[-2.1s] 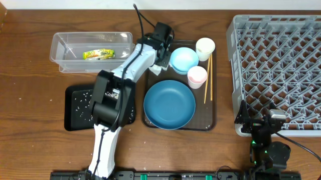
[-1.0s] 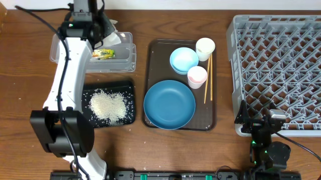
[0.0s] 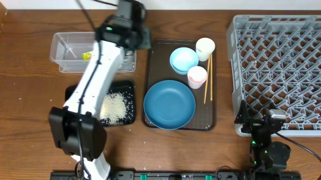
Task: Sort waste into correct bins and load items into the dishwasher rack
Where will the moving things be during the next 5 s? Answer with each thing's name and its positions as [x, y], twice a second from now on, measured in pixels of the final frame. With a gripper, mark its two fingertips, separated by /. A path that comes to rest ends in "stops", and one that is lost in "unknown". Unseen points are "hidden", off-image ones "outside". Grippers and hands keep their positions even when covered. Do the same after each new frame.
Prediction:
light blue bowl: [184, 60] [184, 60] [184, 60] [185, 61] [191, 61] stops
robot's left gripper: [139, 38]/[148, 38] [154, 51]/[155, 51] [166, 57]/[167, 57] [168, 61]/[168, 61] [173, 61]/[175, 62] [153, 43]/[168, 47] [91, 38]/[118, 36] [64, 57]/[93, 51] stops
robot's right gripper: [243, 100]/[269, 103] [243, 100]/[269, 103] [243, 100]/[269, 103] [243, 100]/[269, 103] [243, 100]/[269, 103] [243, 100]/[269, 103] [243, 100]/[269, 103] [243, 100]/[269, 103] [243, 100]/[269, 103] [243, 100]/[269, 103] [219, 113]/[224, 110]

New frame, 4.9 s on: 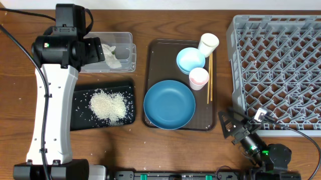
pink cup: [199, 78] [199, 78] [199, 78] [199, 78] [199, 78] [199, 78] [199, 78] [199, 78] [199, 78] [209, 74] [256, 54]
robot's right gripper: [220, 111]/[228, 108] [223, 111]/[220, 112] [234, 106]/[232, 102] [223, 80]/[240, 81] [189, 71]/[216, 67] [180, 69]/[205, 66] [181, 73]/[196, 72] [185, 76]/[193, 76] [189, 81]/[191, 81] [190, 76]/[190, 76] [257, 40]/[257, 40]

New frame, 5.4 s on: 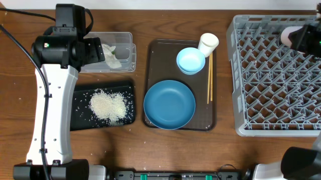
pink cup: [294, 38] [289, 40] [284, 44] [284, 48] [290, 52] [291, 57] [291, 62] [290, 64] stops
robot's right gripper: [291, 35]/[291, 35] [287, 38]/[287, 38] [281, 44]/[281, 44] [289, 49]/[289, 49] [288, 56]/[289, 57] [310, 60]/[312, 64] outside [308, 55]/[308, 55] [295, 52]/[295, 52] [296, 59]/[296, 59] [318, 51]/[319, 51]

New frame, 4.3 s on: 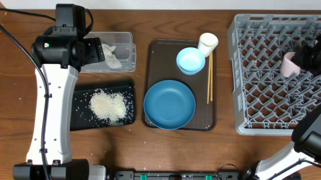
dark blue plate: [170, 105] [170, 105] [170, 105] [170, 105] [170, 105] [170, 105] [170, 105] [170, 105] [170, 105] [170, 105] [180, 109]
robot's right gripper: [296, 58]/[296, 58] [304, 61]/[304, 61] [301, 21]/[311, 30] [204, 54]/[221, 57] [158, 93]/[176, 89] [139, 125]/[153, 118] [142, 123]/[154, 117] [142, 125]/[152, 120] [148, 123]/[155, 120] [152, 123]/[156, 121] [157, 121]/[157, 121]

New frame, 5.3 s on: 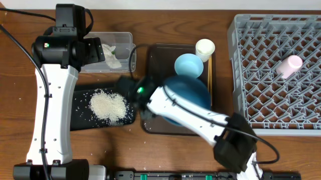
dark blue plate: [184, 100] [261, 89] [308, 76] [319, 63] [319, 55] [317, 48] [316, 47] [317, 53] [317, 59] [317, 65] hidden
robot's right gripper: [159, 107]/[159, 107] [224, 70]/[224, 70] [295, 60]/[295, 60] outside outside outside outside outside outside outside [227, 31]/[240, 33]

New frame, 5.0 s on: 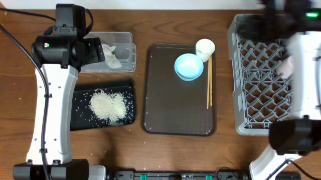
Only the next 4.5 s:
light blue bowl: [189, 67] [189, 67] [189, 67] [189, 69] [189, 71] [220, 51] [271, 56] [264, 61] [259, 64] [265, 64]
robot's right gripper: [227, 31]/[240, 33] [171, 56]/[184, 52] [169, 69]/[180, 65] [176, 77]/[179, 76] [176, 77]/[176, 77] [204, 48]/[204, 48] [255, 50]/[255, 50] [257, 57]/[257, 57] [252, 60]/[252, 60] [255, 63]/[256, 63]

